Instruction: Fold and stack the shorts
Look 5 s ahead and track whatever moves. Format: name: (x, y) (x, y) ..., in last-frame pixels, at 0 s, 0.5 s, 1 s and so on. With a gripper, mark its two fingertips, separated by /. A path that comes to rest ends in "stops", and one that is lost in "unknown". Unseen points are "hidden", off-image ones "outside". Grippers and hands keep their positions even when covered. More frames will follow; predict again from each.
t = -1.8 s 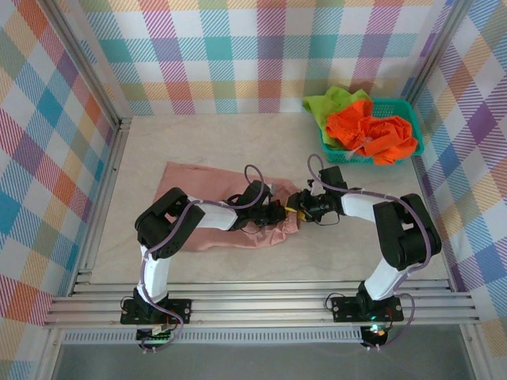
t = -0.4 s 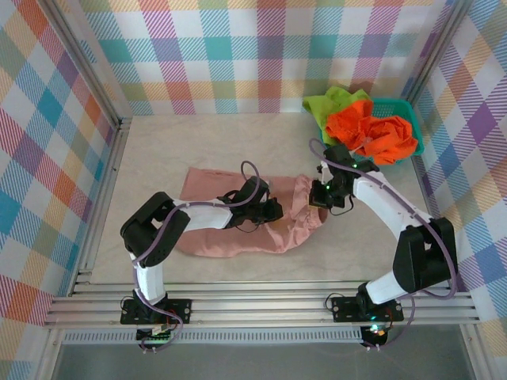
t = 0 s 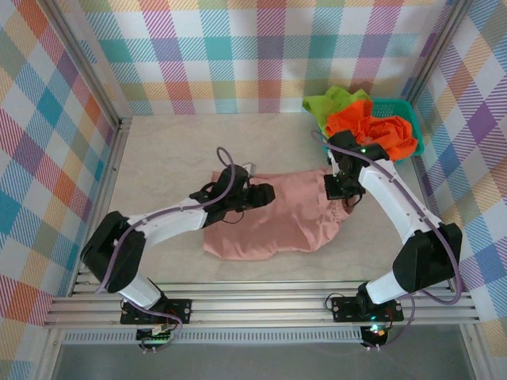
pink shorts: (276, 213) (312, 211) (305, 212) (297, 213) (295, 215) (293, 217) (292, 218) (291, 218) (291, 216) (290, 217) (287, 221)
robot's left gripper: (262, 196)/(273, 193) (247, 212)/(257, 210) (259, 225)/(261, 225) (263, 226)/(264, 226) (264, 226)/(264, 226) (253, 225)/(259, 223) (218, 212)/(240, 202) (253, 180)/(269, 164) (261, 190)/(275, 172) (257, 195)/(271, 178) (247, 183)/(264, 169)
robot's right gripper: (337, 195)/(338, 195) (359, 168)/(360, 168) (336, 167)/(337, 167) (304, 175)/(304, 175) (279, 196)/(280, 195) (267, 208)/(272, 206) (240, 194)/(264, 189) (258, 206)/(274, 220) (250, 204)/(260, 222) (250, 214)/(257, 233) (243, 214)/(251, 233)

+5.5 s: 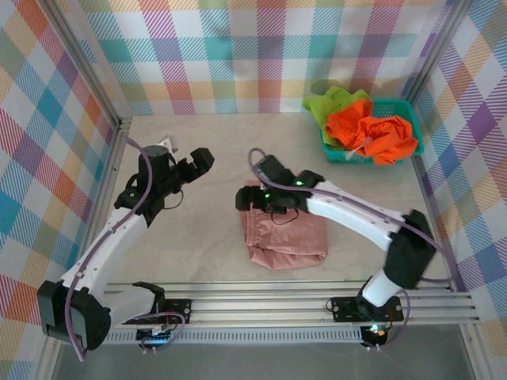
pink shorts: (284, 225) (300, 222) (316, 220) (332, 218) (357, 216) (383, 215) stops
orange shorts: (372, 133) (372, 133) (372, 133) (372, 133) (372, 133) (372, 133) (372, 133) (371, 133) (370, 133) (362, 129) (321, 112)
robot's left gripper: (189, 168)/(210, 155) (185, 198)/(206, 185) (181, 202)/(202, 188) stops
robot's right gripper: (241, 204)/(265, 206) (235, 222)/(251, 218) (253, 225)/(258, 224) (298, 217)/(301, 217) (335, 212)/(337, 211) (349, 212)/(352, 212) (335, 154)/(360, 158) (373, 131)/(390, 148) (373, 145)/(381, 155) (374, 136)/(374, 136) (345, 65)/(345, 66)

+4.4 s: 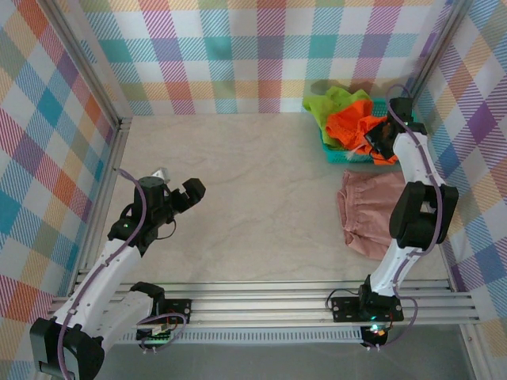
orange shorts: (370, 133) (329, 115) (288, 120) (242, 215) (234, 218) (234, 218) (198, 178) (160, 142) (181, 183) (190, 199) (191, 199)
lime green shorts: (341, 116) (345, 119) (349, 122) stops
robot's left gripper: (179, 199)/(200, 185) (179, 200)/(200, 186) (179, 200)/(200, 185) (158, 199)/(179, 183) (178, 197)/(200, 181) (200, 185)/(217, 175) (179, 135)/(179, 135) (191, 123)/(196, 121) (207, 162)/(235, 157) (191, 187)/(212, 174) (199, 209)/(213, 196)
robot's right gripper: (374, 144)/(375, 144) (361, 82)/(361, 82) (252, 53)/(252, 53) (210, 183)/(226, 177) (264, 164)/(287, 162) (267, 176)/(291, 175) (266, 173)/(289, 173) (281, 163)/(306, 165) (290, 174)/(314, 177) (236, 183)/(261, 180) (231, 175)/(249, 175)

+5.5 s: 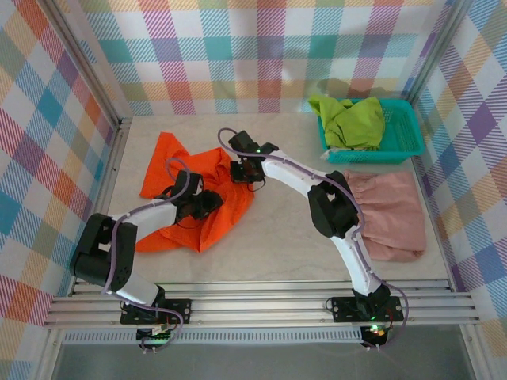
orange shorts: (192, 197) (193, 192) (212, 214) (214, 214) (217, 215) (219, 215) (224, 207) (228, 201) stops
robot's left gripper: (216, 206)/(221, 203) (249, 193)/(250, 193) (288, 219)/(307, 234) (202, 185)/(227, 178) (178, 213)/(199, 197) (157, 197)/(174, 177) (161, 194)/(173, 180) (163, 187)/(174, 175) (160, 175)/(177, 156) (199, 172)/(216, 156) (213, 162)/(230, 147)
robot's right gripper: (236, 178)/(241, 178) (243, 159)/(253, 162) (285, 151)/(301, 156) (249, 163)/(267, 161) (231, 173)/(246, 167) (246, 166)/(246, 165) (278, 141)/(279, 141) (284, 143)/(285, 143) (281, 136)/(301, 139) (274, 194)/(293, 201) (279, 216)/(298, 226)

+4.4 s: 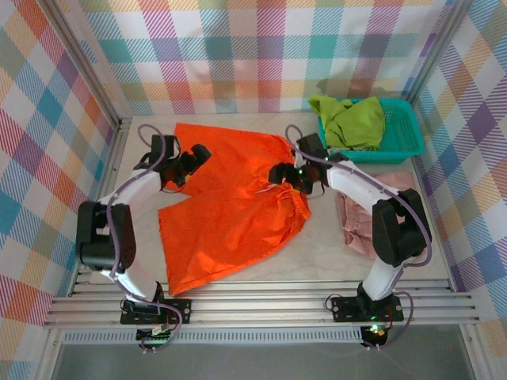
orange shorts: (229, 199) (230, 200) (231, 200) (231, 199) (231, 197) (234, 194) (240, 189) stops
robot's left gripper: (191, 173)/(208, 156) (212, 160)/(229, 146) (209, 151)/(225, 136) (199, 143)/(216, 127) (170, 172)/(188, 153) (160, 227)/(176, 204) (166, 255)/(179, 232) (167, 275)/(180, 255) (173, 271)/(180, 260) (175, 249)/(175, 249) (175, 249)/(175, 248)
robot's right gripper: (271, 180)/(291, 187) (279, 215)/(298, 224) (272, 190)/(292, 203) (254, 145)/(274, 157) (260, 143)/(280, 155) (269, 138)/(288, 152) (270, 131)/(288, 145) (264, 87)/(284, 102) (272, 120)/(292, 134) (303, 189)/(322, 202) (311, 211)/(324, 220)

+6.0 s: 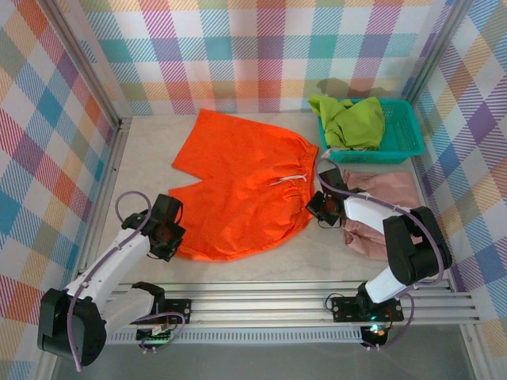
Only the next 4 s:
orange shorts: (239, 186) (231, 184) (224, 182) (226, 190) (231, 189) (236, 187) (238, 186) (238, 186) (235, 195)
robot's left gripper: (175, 244)/(175, 244) (142, 203)/(142, 203) (110, 180)/(110, 180) (136, 156)/(136, 156) (158, 146)/(158, 146) (176, 133)/(180, 129) (172, 140)/(191, 119) (193, 188)/(209, 170) (185, 203)/(202, 185)
robot's right gripper: (313, 211)/(313, 212) (312, 190)/(312, 190) (312, 197)/(312, 197) (314, 197)/(314, 197) (314, 192)/(314, 192) (318, 173)/(326, 186) (289, 147)/(304, 167) (281, 166)/(298, 183) (285, 169)/(301, 187)

